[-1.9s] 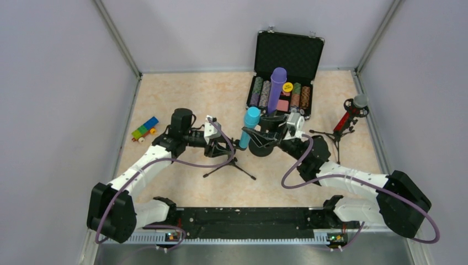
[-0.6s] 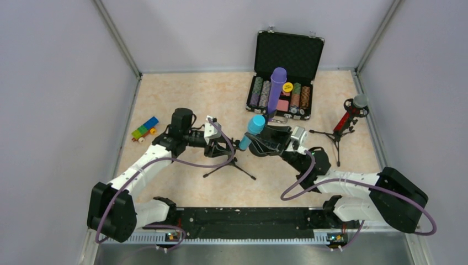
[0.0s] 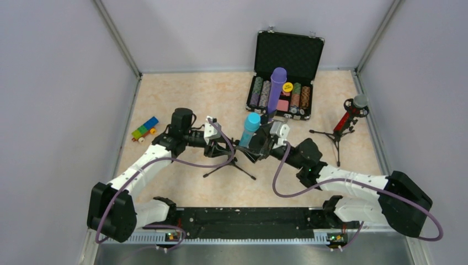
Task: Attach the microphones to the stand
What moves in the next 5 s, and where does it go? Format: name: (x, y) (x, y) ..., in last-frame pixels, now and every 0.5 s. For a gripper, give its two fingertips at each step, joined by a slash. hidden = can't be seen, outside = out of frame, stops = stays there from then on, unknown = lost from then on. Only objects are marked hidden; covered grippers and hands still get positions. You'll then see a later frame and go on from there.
turquoise microphone: (249, 130) (250, 128) (250, 127) (251, 124) (254, 119) (257, 115) (259, 111) (251, 98) (244, 86) (241, 81) (241, 83)
black tripod microphone stand: (231, 160) (231, 158) (230, 157) (230, 155) (235, 155) (238, 155) (238, 154) (235, 150) (231, 147) stops
robot's left gripper: (233, 144)/(233, 153) (233, 144)/(233, 153) (232, 143)/(232, 153) (232, 138)/(233, 148) (237, 137)/(238, 147) (239, 133)/(240, 143) (239, 132)/(240, 142) (237, 128)/(239, 138) (226, 113)/(232, 121) (228, 115)/(233, 124) (225, 115)/(230, 125)
robot's right gripper: (237, 145)/(245, 128) (248, 149)/(259, 130) (254, 162)/(264, 145) (246, 163)/(254, 146) (237, 156)/(242, 138) (232, 155)/(235, 146) (231, 154)/(231, 151) (230, 151)/(231, 149) (228, 149)/(230, 147) (228, 153)/(229, 151) (227, 154)/(229, 151)

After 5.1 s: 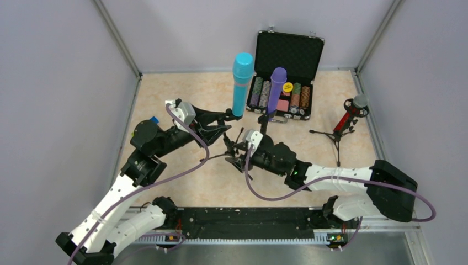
turquoise microphone: (241, 83) (245, 85) (241, 78) (226, 65) (213, 57) (211, 62) (213, 87) stops
black tripod microphone stand: (228, 146) (222, 149) (221, 145) (216, 135) (211, 129) (211, 132) (211, 137) stops
robot's left gripper: (224, 114)/(230, 123) (224, 115)/(230, 124) (222, 110)/(229, 118) (215, 99)/(223, 104) (202, 92)/(211, 96) (202, 96)/(210, 100) (195, 93)/(212, 101) (194, 94)/(212, 103) (192, 109)/(212, 116) (191, 128)/(209, 131) (179, 137)/(199, 135)
robot's right gripper: (226, 157)/(232, 146) (227, 155)/(239, 134) (229, 156)/(242, 135) (230, 156)/(243, 135) (231, 154)/(245, 134) (232, 155)/(246, 136) (232, 154)/(247, 135) (232, 153)/(246, 134) (236, 160)/(249, 142) (257, 156)/(273, 146) (275, 145)/(293, 143)

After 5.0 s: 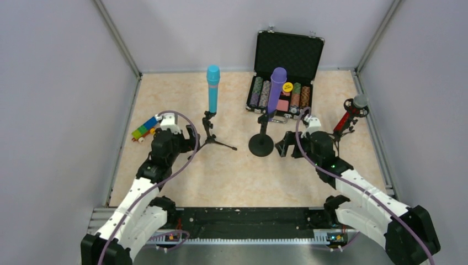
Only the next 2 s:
robot's left gripper: (178, 137)/(198, 135) (161, 129)/(182, 125) (159, 136)/(180, 133) (163, 129)/(184, 130) (165, 132)/(185, 131)
robot's right gripper: (276, 144)/(294, 142) (292, 129)/(313, 128) (299, 134)/(321, 131) (309, 131)/(330, 130) (309, 128)/(330, 127)

